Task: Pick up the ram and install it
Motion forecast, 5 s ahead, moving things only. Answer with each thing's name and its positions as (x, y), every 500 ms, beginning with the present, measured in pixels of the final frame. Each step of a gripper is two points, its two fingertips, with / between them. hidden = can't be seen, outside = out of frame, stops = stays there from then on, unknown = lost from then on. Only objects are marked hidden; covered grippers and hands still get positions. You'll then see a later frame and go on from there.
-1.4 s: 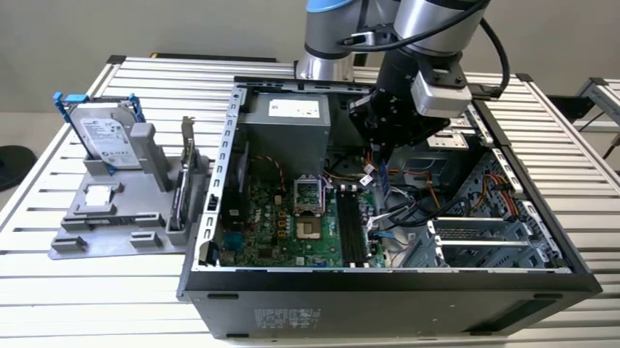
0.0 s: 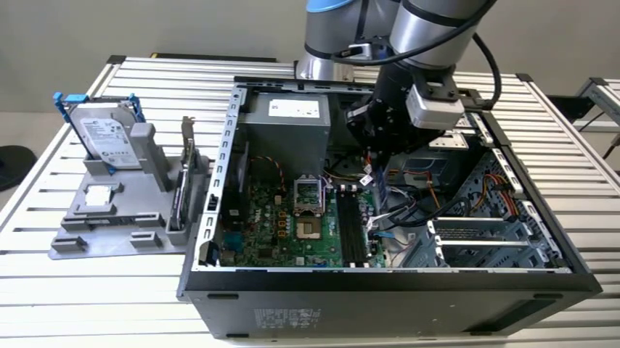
dark blue RAM stick: (381, 185) (380, 187) (379, 190) (378, 192) (377, 195) (376, 197) (374, 198) (374, 200) stops
gripper: (377, 167)/(377, 167) (377, 169)/(377, 169) (376, 171)/(376, 171) (375, 174)/(375, 174) (374, 176)/(374, 176) (373, 178)/(373, 178) (372, 180)/(372, 180) stops

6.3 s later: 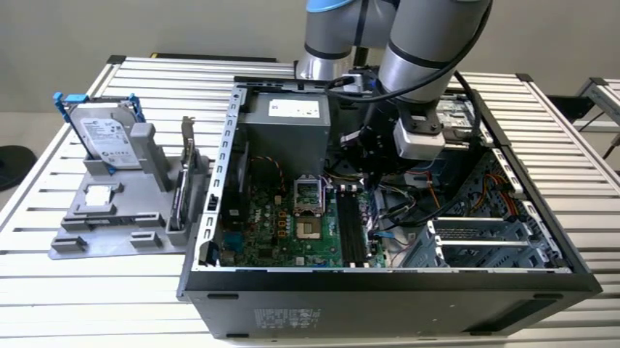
dark blue RAM stick: (372, 206) (371, 209) (370, 213) (369, 217) (368, 220) (366, 223) (365, 226) (364, 227) stops
gripper: (370, 186)/(370, 186) (369, 188)/(369, 188) (368, 191)/(368, 191) (368, 195)/(368, 195) (367, 199)/(367, 199) (367, 203)/(367, 203) (366, 205)/(366, 205) (365, 208)/(365, 208) (364, 211)/(364, 211) (363, 212)/(363, 212) (363, 216)/(363, 216)

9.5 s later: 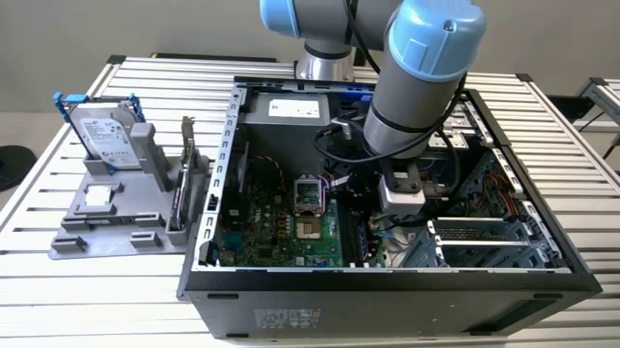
gripper: (361, 220)/(361, 220) (361, 220)/(361, 220) (337, 215)/(389, 217) (337, 215)/(389, 217) (338, 210)/(391, 211) (340, 204)/(394, 206) (340, 203)/(395, 204) (365, 208)/(365, 208) stops

